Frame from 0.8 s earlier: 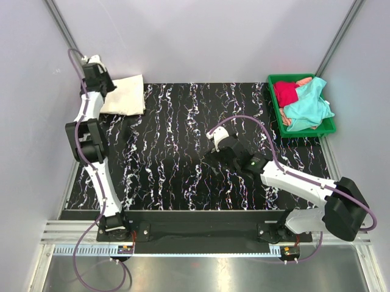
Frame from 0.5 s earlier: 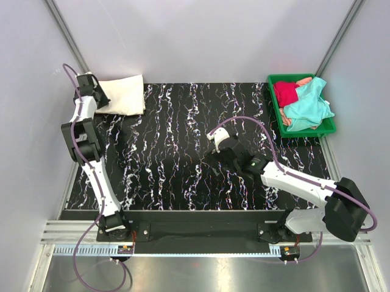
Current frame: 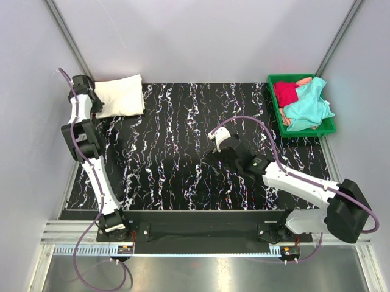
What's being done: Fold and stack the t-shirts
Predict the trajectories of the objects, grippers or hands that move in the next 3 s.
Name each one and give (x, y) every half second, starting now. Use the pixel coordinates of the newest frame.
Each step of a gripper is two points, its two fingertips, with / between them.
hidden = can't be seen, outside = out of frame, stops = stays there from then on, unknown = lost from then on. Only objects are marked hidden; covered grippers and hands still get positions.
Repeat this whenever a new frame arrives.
robot's left gripper: (99, 111)/(99, 111) (108, 104)/(109, 103) (122, 108)/(123, 107) (127, 106)/(130, 103) (158, 164)/(163, 160) (159, 168)/(151, 172) (161, 170)/(152, 173)
robot's right gripper: (215, 162)/(232, 151) (215, 161)/(233, 150) (215, 162)/(233, 151) (220, 161)/(240, 155) (238, 176)/(247, 185) (235, 172)/(237, 184) (235, 172)/(236, 185)

